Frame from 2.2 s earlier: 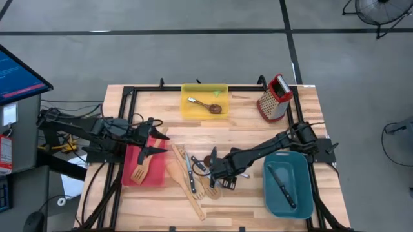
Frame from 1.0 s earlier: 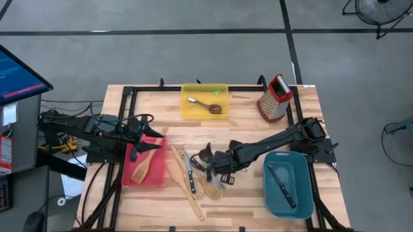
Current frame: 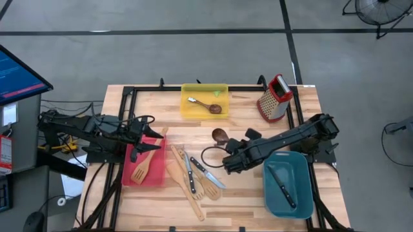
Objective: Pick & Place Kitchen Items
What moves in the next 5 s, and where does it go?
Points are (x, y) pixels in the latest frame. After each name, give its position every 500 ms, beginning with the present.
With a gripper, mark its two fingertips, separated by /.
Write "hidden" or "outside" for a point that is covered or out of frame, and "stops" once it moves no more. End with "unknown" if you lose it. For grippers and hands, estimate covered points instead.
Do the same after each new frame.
dark wooden spoon: (230, 144) (229, 140) (227, 144) (222, 145) (217, 146) (214, 146) (209, 148) (208, 161) (211, 176) (205, 139) (197, 91)
robot's left gripper: (163, 138)/(161, 147) (163, 139)/(161, 147) (166, 142)/(164, 150) (180, 142)/(179, 152) (191, 145)/(191, 158) (201, 141)/(201, 154) (201, 139)/(201, 152) (168, 126)/(168, 132) (157, 125)/(157, 125) stops
robot's right gripper: (239, 147)/(240, 145) (238, 142)/(240, 140) (236, 146)/(237, 144) (230, 148)/(232, 146) (225, 148)/(226, 146) (220, 148)/(221, 146) (219, 151)/(220, 149) (206, 154)/(207, 152) (216, 197)/(215, 194) (203, 162)/(202, 158) (200, 93)/(201, 91)

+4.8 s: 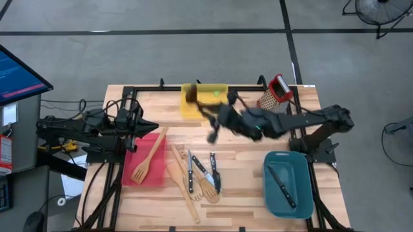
dark wooden spoon: (197, 103) (198, 88) (202, 96) (203, 101) stops
robot's left gripper: (159, 126)/(159, 127) (159, 126)/(159, 126) (159, 126)/(159, 127) (159, 126)/(159, 127) (160, 127)/(160, 128) (179, 145)/(176, 156) (182, 175)/(174, 186) (186, 192)/(177, 201) (193, 198)/(183, 207) (198, 210)/(188, 218) (198, 212)/(188, 219)
robot's right gripper: (198, 106)/(199, 103) (205, 94)/(206, 92) (208, 102)/(209, 101) (209, 106)/(210, 105) (208, 108)/(211, 104) (206, 107)/(211, 99) (216, 121)/(220, 112) (218, 138)/(220, 129) (221, 149)/(222, 140) (224, 158)/(225, 149) (226, 163)/(227, 155)

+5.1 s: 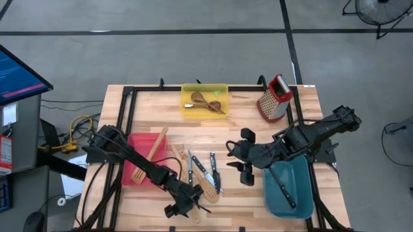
solid wooden spatula: (183, 189) (183, 189) (183, 189) (183, 185) (183, 178) (179, 168) (168, 156) (164, 145) (164, 133) (163, 122) (161, 127)
robot's left gripper: (198, 211)/(188, 219) (197, 211)/(189, 217) (195, 212)/(193, 214) (200, 208)/(198, 210) (205, 197)/(203, 200) (202, 187)/(201, 190) (193, 183)/(192, 186) (136, 176)/(133, 179) (159, 144)/(158, 148) (161, 103)/(162, 105) (161, 109)/(163, 111)
robot's right gripper: (226, 163)/(227, 155) (226, 162)/(227, 153) (226, 162)/(227, 154) (227, 162)/(228, 154) (240, 164)/(241, 156) (242, 164)/(245, 156) (241, 172)/(244, 164) (240, 173)/(243, 165) stops

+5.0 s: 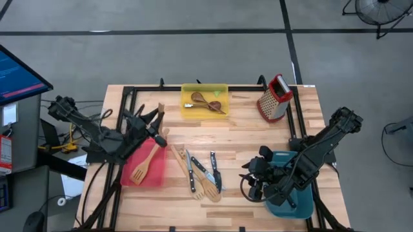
solid wooden spatula: (161, 127) (154, 131) (150, 134) (148, 141) (149, 150) (148, 156) (146, 157) (146, 158) (147, 160) stops
robot's left gripper: (161, 109)/(163, 111) (154, 118)/(156, 120) (141, 107)/(142, 109) (150, 121)/(151, 123) (160, 127)/(161, 128) (161, 131)/(163, 132) (161, 133)/(163, 135) (160, 134)/(162, 135) (160, 134)/(164, 137) (180, 140)/(182, 146) (190, 163)/(187, 174)

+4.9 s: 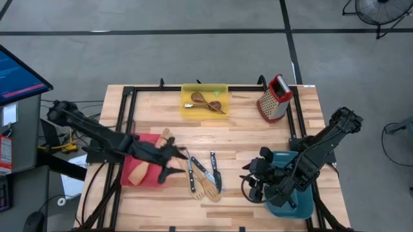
wooden serving fork: (188, 175) (188, 175) (188, 175) (188, 175) (188, 175) (188, 175) (190, 174) (195, 173) (201, 171) (208, 170) (205, 164)
slotted wooden spoon: (203, 179) (203, 179) (203, 179) (203, 179) (203, 179) (203, 179) (204, 177) (210, 173) (215, 170) stops
narrow black-handled knife: (190, 171) (190, 171) (190, 171) (190, 171) (190, 171) (190, 171) (194, 173) (201, 173) (208, 169) (209, 167) (209, 155)
wide black-handled knife: (207, 173) (207, 173) (207, 173) (207, 173) (207, 173) (207, 173) (208, 172) (214, 169) (217, 163) stops
black-bladed knife: (216, 171) (216, 171) (216, 171) (216, 171) (216, 171) (216, 171) (217, 170) (221, 164) (224, 157) stops
robot's left gripper: (188, 159)/(186, 171) (191, 168)/(189, 179) (187, 169)/(185, 180) (188, 165)/(185, 176) (188, 167)/(184, 177) (188, 169)/(185, 178) (190, 172)/(187, 179) (196, 172)/(194, 175) (202, 172)/(202, 175) (211, 173)/(210, 175) (205, 162)/(204, 165)

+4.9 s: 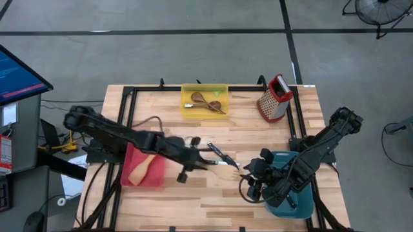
wooden serving fork: (208, 167) (194, 152) (161, 157) (137, 169) (123, 177) (159, 160) (176, 133) (182, 113) (185, 100) (196, 97) (197, 101)
narrow black-handled knife: (208, 151) (209, 168) stops
robot's left gripper: (209, 166)/(208, 169) (196, 152)/(195, 155) (168, 160)/(166, 163) (129, 172)/(125, 175) (126, 173)/(123, 176) (167, 165)/(165, 168) (180, 126)/(181, 129) (185, 109)/(186, 112) (187, 97)/(188, 99) (199, 94)/(200, 96) (200, 98)/(200, 100)
robot's right gripper: (240, 175)/(243, 167) (239, 175)/(243, 168) (239, 175)/(242, 168) (239, 175)/(242, 168) (239, 175)/(242, 168) (239, 175)/(242, 168) (239, 175)/(242, 167) (239, 173)/(242, 166) (236, 167)/(240, 160) stops

